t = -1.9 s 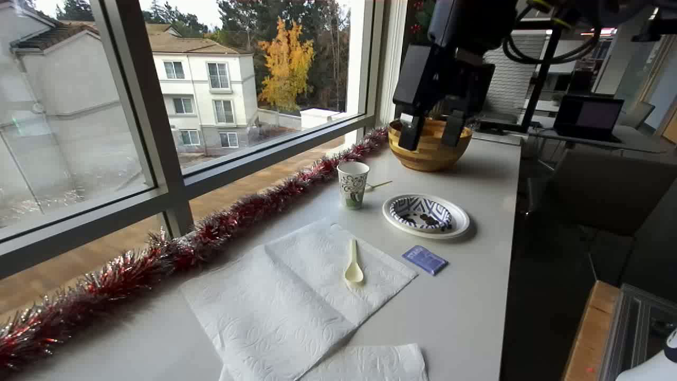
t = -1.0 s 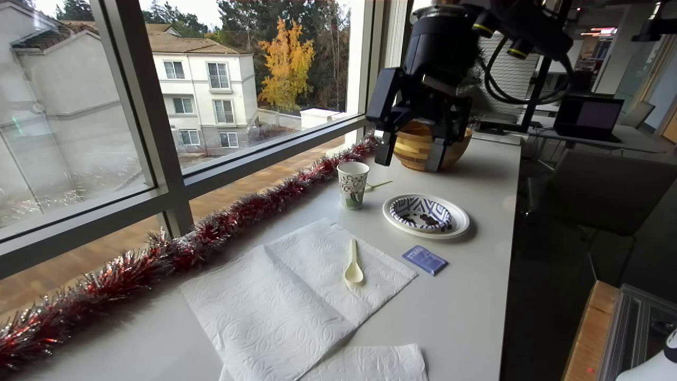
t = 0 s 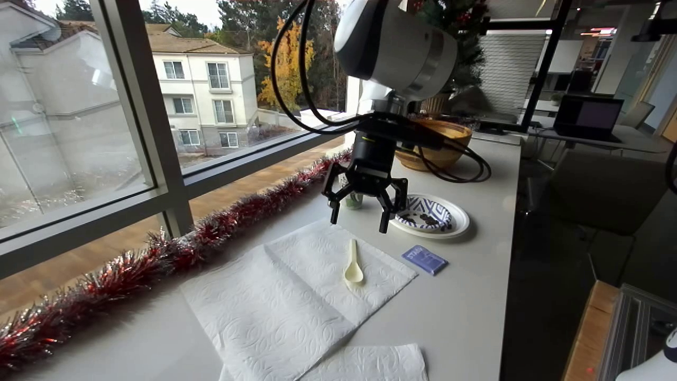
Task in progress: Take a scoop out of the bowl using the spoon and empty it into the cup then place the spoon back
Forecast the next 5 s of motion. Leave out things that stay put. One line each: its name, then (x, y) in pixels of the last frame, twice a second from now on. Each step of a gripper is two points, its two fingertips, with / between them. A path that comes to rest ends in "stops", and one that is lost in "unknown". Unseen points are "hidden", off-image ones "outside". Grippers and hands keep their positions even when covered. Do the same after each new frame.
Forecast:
cream plastic spoon: (353, 265) (353, 265) (352, 265) (350, 264) (352, 264) (356, 246) (398, 217) (428, 202) (427, 200) (430, 200) (431, 197)
gripper: (382, 233)/(337, 225) (373, 250)/(332, 244) (361, 263)/(338, 260) (358, 265)/(343, 263) (358, 264)/(348, 262) (359, 250)/(352, 249) (404, 221)/(396, 220) (436, 203)/(429, 202) (432, 204)/(426, 202) (434, 202)/(429, 201) (438, 199)/(433, 197)

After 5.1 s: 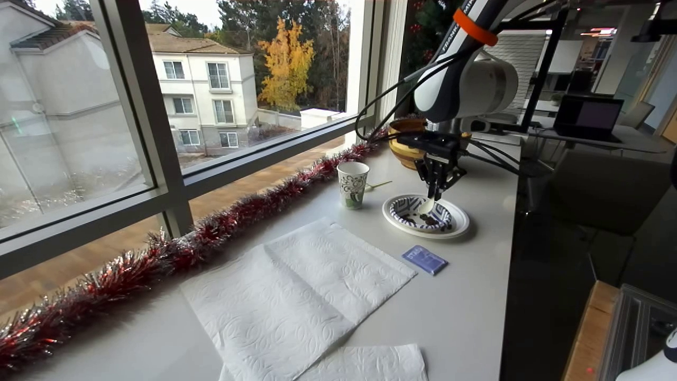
cream plastic spoon: (432, 197) (425, 198) (422, 201) (419, 202) (417, 202) (410, 203) (405, 205) (401, 207) (399, 210) (401, 212) (407, 211)
patterned paper bowl: (421, 214) (421, 214) (421, 214) (421, 214) (421, 214) (417, 212) (414, 212) (409, 214) stops
white paper plate: (425, 217) (425, 217) (425, 217) (425, 217) (425, 217) (424, 217) (421, 217) (416, 218) stops
gripper: (437, 199)/(432, 197) (430, 199)/(425, 197) (427, 202)/(422, 200) (424, 202)/(419, 200) (421, 201)/(416, 200) (412, 203)/(407, 202) (407, 205)/(402, 203) (404, 211)/(399, 210) (401, 213)/(396, 211) (403, 217)/(398, 215) (410, 217)/(405, 215)

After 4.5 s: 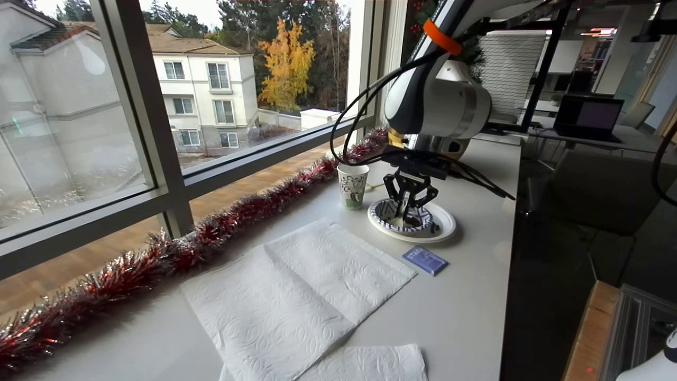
cream plastic spoon: (401, 212) (407, 211) (414, 208) (419, 184) (408, 153) (394, 151) (380, 149) (369, 148) (367, 149) (369, 144) (363, 139)
gripper: (404, 217)/(398, 215) (411, 217)/(405, 215) (418, 214)/(412, 212) (423, 190)/(417, 188) (410, 155)/(405, 153) (382, 144)/(379, 142) (373, 152)/(370, 150) (371, 151)/(368, 148) (370, 153)/(366, 151) (371, 144)/(367, 141) (364, 138)/(360, 136)

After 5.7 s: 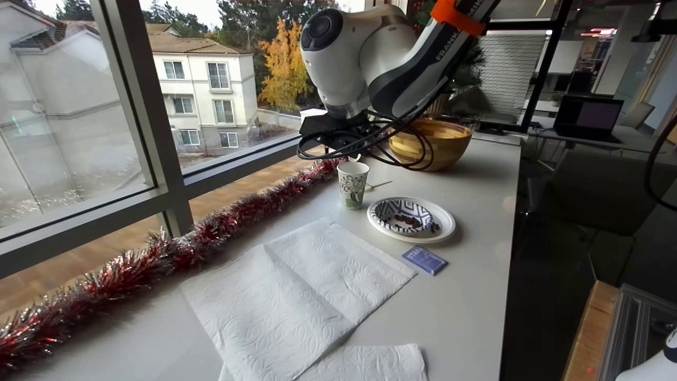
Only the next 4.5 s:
cream plastic spoon: (358, 149) (368, 139) (362, 130) (327, 160) (307, 176) (287, 192) (293, 207) (300, 220) (302, 230) (303, 239)
gripper: (361, 142)/(357, 140) (373, 133)/(369, 131) (366, 128)/(362, 125) (320, 169)/(315, 165) (253, 209)/(248, 205) (279, 200)/(274, 196) (290, 215)/(286, 211) (296, 227)/(291, 224) (303, 238)/(299, 235) (309, 237)/(296, 227)

